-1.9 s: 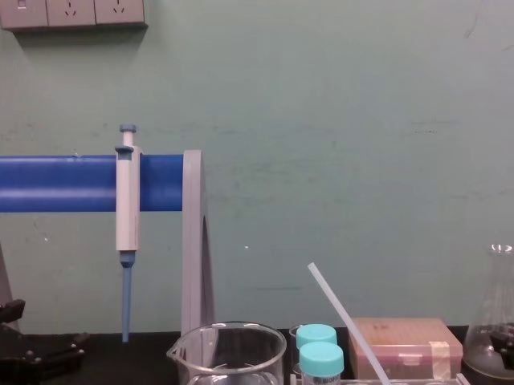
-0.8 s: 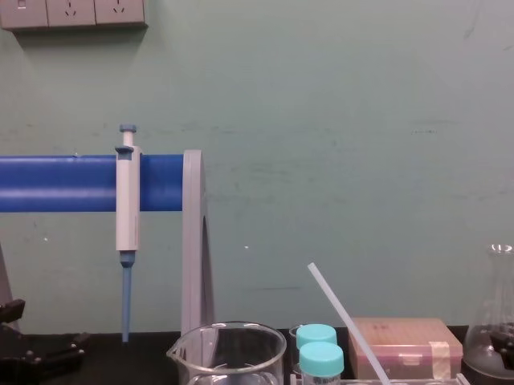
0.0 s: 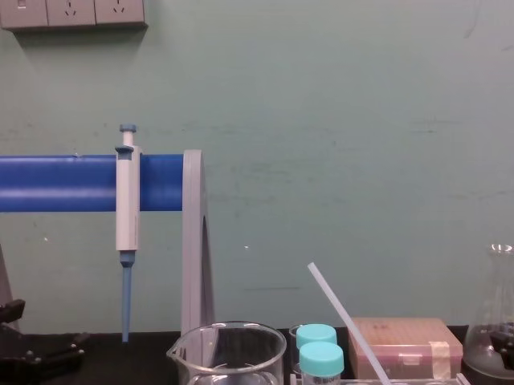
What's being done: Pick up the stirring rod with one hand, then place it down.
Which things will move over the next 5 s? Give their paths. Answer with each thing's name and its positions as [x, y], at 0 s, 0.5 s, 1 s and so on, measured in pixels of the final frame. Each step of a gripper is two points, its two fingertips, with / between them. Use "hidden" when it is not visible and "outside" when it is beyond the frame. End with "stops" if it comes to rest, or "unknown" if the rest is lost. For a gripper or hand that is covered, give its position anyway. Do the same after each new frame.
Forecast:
translucent white stirring rod: [371, 357] [371, 357] [371, 357] [371, 357] [371, 357] [371, 357] [371, 357] [371, 357] [373, 352] [375, 345] [380, 327]
right black gripper: [494, 341]/[512, 324] [450, 311]/[479, 293] [406, 281]/[443, 261] [358, 276]/[398, 256] [320, 289]/[359, 268] [308, 303]/[347, 282] [309, 306]/[348, 285] [313, 303]/[343, 287] [319, 295]/[340, 284] [326, 286]/[338, 280] [338, 264]/[345, 260]

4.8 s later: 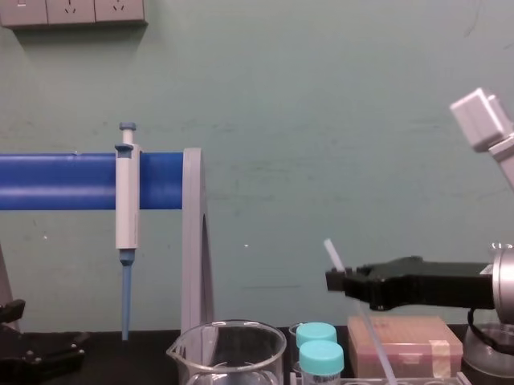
translucent white stirring rod: [376, 341] [385, 305] [400, 263] [416, 219] [433, 176] [435, 169] [434, 171] stops
right black gripper: [330, 281]/[337, 278] [350, 238]/[357, 235] [370, 195]/[377, 192] [389, 152]/[396, 149] [408, 109]/[415, 106] [411, 102]/[418, 100] [409, 104]/[417, 102] [408, 107]/[415, 104] stops

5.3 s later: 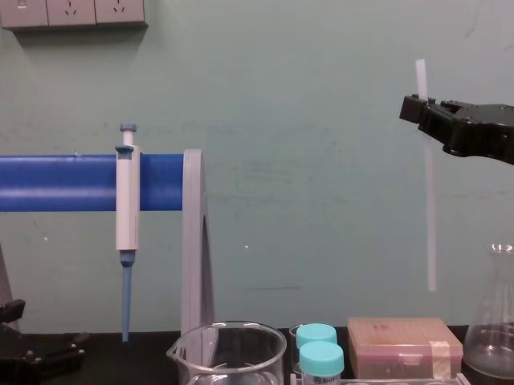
translucent white stirring rod: [430, 175] [413, 202] [412, 254] [404, 268] [401, 294] [397, 310] [396, 323] [396, 337] [393, 346] [387, 350] [380, 354]
right black gripper: [405, 108]/[412, 106] [388, 134]/[395, 132] [384, 182]/[391, 179] [377, 197]/[384, 193] [373, 223]/[381, 220] [370, 238]/[377, 235] [369, 252]/[376, 249] [367, 267]/[375, 263] [364, 276]/[376, 270] [358, 277]/[380, 268] [352, 279]/[385, 266]

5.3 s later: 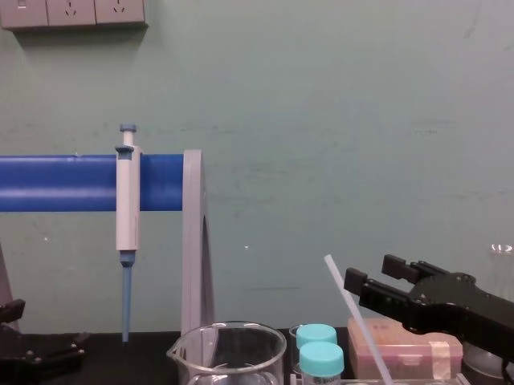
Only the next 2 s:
right black gripper: [349, 280]/[387, 265] [405, 294]/[445, 280] [461, 309]/[502, 296] [463, 319]/[512, 306] [463, 316]/[512, 302]

